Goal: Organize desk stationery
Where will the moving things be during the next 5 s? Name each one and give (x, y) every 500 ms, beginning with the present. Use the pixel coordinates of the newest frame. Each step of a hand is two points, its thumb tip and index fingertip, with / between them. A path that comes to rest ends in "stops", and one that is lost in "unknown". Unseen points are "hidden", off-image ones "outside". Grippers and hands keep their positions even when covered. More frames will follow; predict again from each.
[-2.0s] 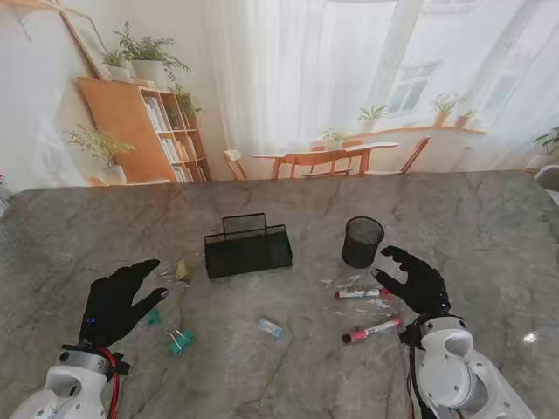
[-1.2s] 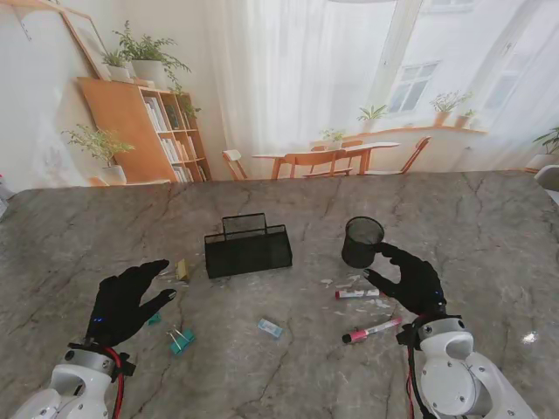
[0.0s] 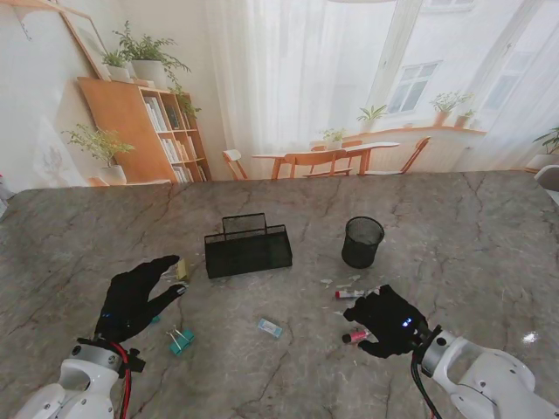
pink marker with black cap: (371, 331) (371, 331) (371, 331) (369, 329) (366, 327) (364, 328) (364, 328) (367, 331) (371, 329) (369, 297) (356, 254)
right robot hand: (358, 344)/(344, 316) (355, 349)/(343, 319) (352, 342)/(342, 314) (356, 336)/(342, 314) (348, 337)/(337, 315) (343, 336)/(333, 318) (343, 336)/(333, 318) (348, 337)/(338, 319) (353, 332)/(347, 314) (355, 296)/(354, 281) (348, 244)/(343, 231)

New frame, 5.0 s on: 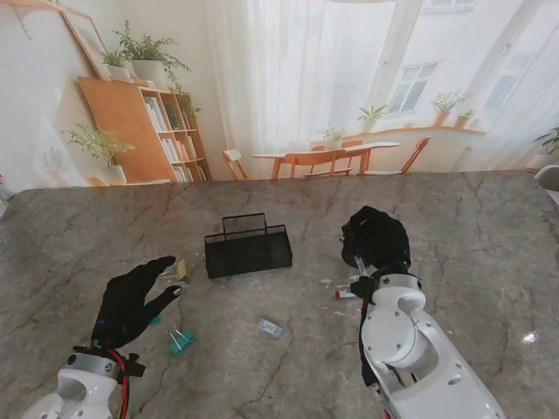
pink marker with black cap: (356, 254) (364, 222) (371, 190) (369, 196) (366, 202) (363, 208) (358, 216) (355, 219) (356, 221) (360, 236) (360, 236)
left robot hand: (181, 291)/(175, 258) (194, 292)/(190, 261) (208, 294)/(205, 264) (207, 295)/(205, 265) stops
right robot hand: (348, 244)/(343, 231) (356, 211)/(355, 198) (364, 177)/(366, 163) (361, 181)/(364, 168) (358, 185)/(361, 173) (354, 190)/(358, 179) (349, 194)/(353, 185) (348, 193)/(353, 186) (348, 190)/(352, 180) (341, 184)/(349, 164) (332, 213)/(334, 176)

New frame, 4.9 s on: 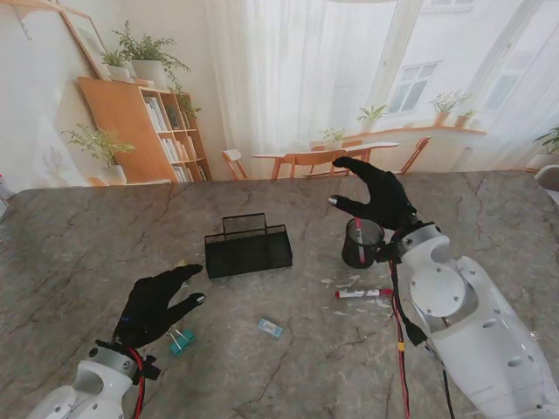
white marker with red cap: (363, 293) (363, 293) (363, 293) (363, 293) (363, 293) (363, 293) (366, 297) (366, 300) (367, 302) (367, 306) (367, 312)
right robot hand: (330, 201)/(334, 162) (343, 269)/(336, 238) (347, 307)/(336, 279) (345, 304)/(337, 279) (343, 302)/(336, 279) (344, 300)/(336, 279) (347, 302)/(337, 282) (350, 304)/(337, 284) (351, 306)/(337, 285) (351, 308)/(338, 287) (352, 310)/(338, 290)

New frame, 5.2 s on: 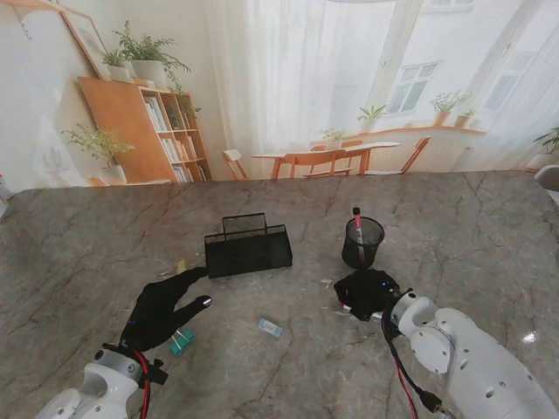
white marker with red cap: (367, 312) (364, 312) (361, 308) (359, 305) (359, 305) (358, 305) (356, 304) (356, 302) (356, 299) (357, 291) (354, 268)
right robot hand: (351, 311)/(337, 291) (347, 308)/(336, 295) (344, 306)/(328, 296) (344, 307)/(329, 292) (345, 309)/(333, 292) (344, 309)/(334, 291) (342, 308)/(331, 290) (344, 307)/(329, 291) (344, 302)/(330, 287) (345, 292)/(335, 275) (344, 266)/(343, 249)

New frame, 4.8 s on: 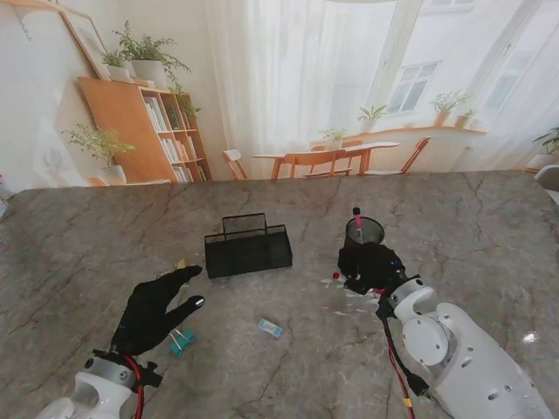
white marker with red cap: (357, 284) (351, 252) (352, 222) (355, 200) (355, 209) (356, 220) (358, 224) (361, 235) stops
left robot hand: (204, 301)/(202, 269) (204, 302)/(202, 270) (207, 302)/(204, 271) (210, 302)/(207, 272) (212, 302)/(209, 272) (212, 302)/(209, 272) (210, 300)/(208, 272) (208, 299)/(207, 273) (207, 299)/(207, 273) (207, 299)/(207, 272) (214, 305)/(215, 275)
right robot hand: (346, 284)/(341, 266) (343, 248)/(345, 231) (344, 216)/(351, 200) (347, 193)/(355, 179) (347, 200)/(354, 187) (348, 211)/(354, 199) (349, 214)/(355, 201) (349, 211)/(351, 199) (346, 200)/(352, 195) (342, 187)/(350, 183) (313, 216)/(315, 187)

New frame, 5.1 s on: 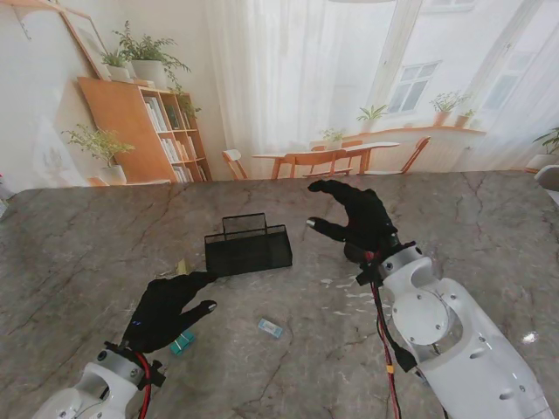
left robot hand: (216, 306)/(217, 276) (238, 327)/(247, 289) (262, 350)/(279, 313) (264, 344)/(280, 312) (266, 338)/(281, 311) (269, 334)/(282, 311) (273, 333)/(284, 310) (273, 330)/(289, 310) (273, 322)/(287, 319) (273, 330)/(283, 329) (270, 333)/(278, 330)
right robot hand: (307, 222)/(309, 188) (314, 268)/(316, 227) (321, 276)/(326, 237) (321, 272)/(327, 235) (321, 268)/(329, 234) (323, 265)/(331, 233) (326, 261)/(335, 233) (329, 259)/(337, 233) (332, 257)/(341, 233) (334, 255)/(342, 234) (336, 253)/(343, 234)

